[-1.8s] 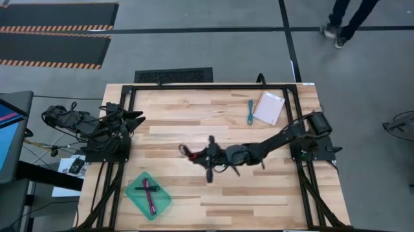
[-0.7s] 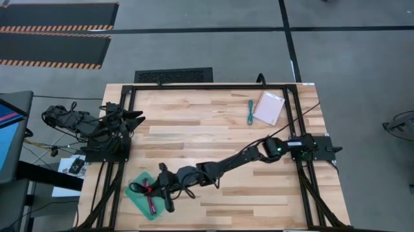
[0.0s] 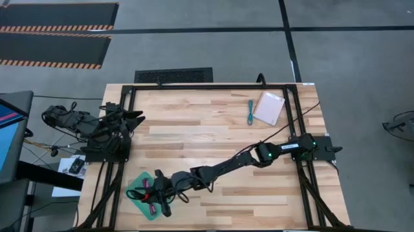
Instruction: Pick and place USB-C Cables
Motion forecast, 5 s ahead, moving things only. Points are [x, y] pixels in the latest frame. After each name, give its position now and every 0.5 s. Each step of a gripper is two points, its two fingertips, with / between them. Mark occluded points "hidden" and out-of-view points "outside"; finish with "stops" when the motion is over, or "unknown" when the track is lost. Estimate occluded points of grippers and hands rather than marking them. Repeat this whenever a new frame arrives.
black coiled cable with red strap: [140, 195] [141, 197] [144, 202] [145, 200] [147, 198] [148, 197] [148, 197] [148, 195] stops
robot's right gripper: [142, 202]/[141, 200] [142, 204]/[142, 202] [145, 209]/[145, 206] [147, 207]/[147, 205] [148, 206]/[148, 204] [149, 204]/[148, 200] [148, 203]/[148, 197] [148, 204]/[148, 195] [145, 201]/[144, 192] [181, 167]/[179, 158] [213, 139]/[213, 131]

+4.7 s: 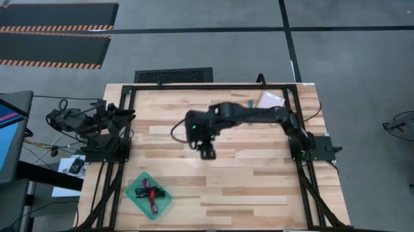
teal bundled cable: [250, 112] [250, 112] [250, 112] [250, 112] [250, 112] [249, 112] [241, 115] [223, 134] [200, 145] [191, 148] [188, 149]
robot's left gripper: [135, 112]/[136, 116] [142, 121]/[143, 125] [145, 120]/[147, 124] [143, 117]/[146, 120] stops
robot's right gripper: [196, 152]/[195, 143] [228, 135]/[229, 127] [257, 119]/[263, 117] [252, 117]/[261, 115] [243, 121]/[253, 119] [246, 123]/[249, 123] [244, 127]/[245, 127] [226, 148]/[226, 148] [202, 159]/[203, 159] [195, 161]/[195, 161] [195, 163]/[195, 163]

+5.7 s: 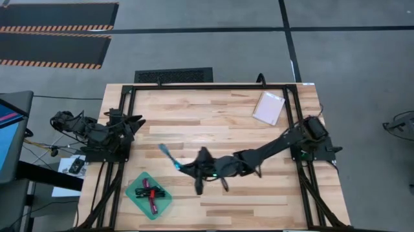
teal bundled cable: [170, 157] [154, 173] [143, 182] [146, 183] [149, 183] [148, 181] [148, 179] [147, 179] [146, 181] [146, 191] [147, 192]
robot's left gripper: [143, 117]/[146, 121] [142, 116]/[145, 119] [145, 122]/[147, 126] [146, 127]/[148, 132] [146, 127]/[148, 132] [146, 127]/[148, 132] [147, 128]/[148, 132] [136, 133]/[130, 141] [134, 134]/[128, 142] [138, 125]/[133, 132] [139, 125]/[134, 133]
robot's right gripper: [180, 169]/[180, 169] [159, 184]/[159, 184] [155, 192]/[155, 192] [157, 193]/[157, 193] [159, 196]/[159, 196] [160, 190]/[160, 190] [160, 190]/[160, 190] [158, 188]/[158, 188] [157, 192]/[157, 192] [153, 201]/[153, 200] [157, 200]/[157, 200]

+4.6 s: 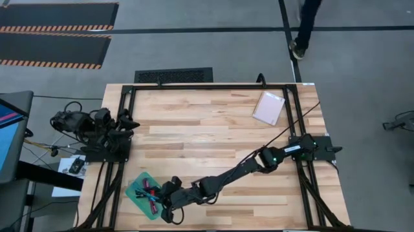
teal bundled cable: [146, 193] [147, 191] [149, 190] [151, 188] stops
robot's left gripper: [138, 125]/[133, 132] [139, 125]/[134, 133] [140, 125]/[135, 132] [141, 126]/[137, 133] [140, 128]/[135, 135] [140, 131]/[134, 137] [133, 131]/[126, 139] [128, 123]/[123, 131] [130, 123]/[126, 131] [144, 131]/[142, 139] [155, 151]/[150, 159]
robot's right gripper: [155, 202]/[155, 202] [158, 199]/[158, 199] [160, 199]/[161, 197] [158, 198]/[160, 193] [155, 197]/[158, 189] [154, 192]/[156, 183] [178, 168]/[178, 158] [237, 136]/[237, 129] [270, 127]/[269, 121] [280, 123]/[278, 118] [273, 130]/[272, 125]

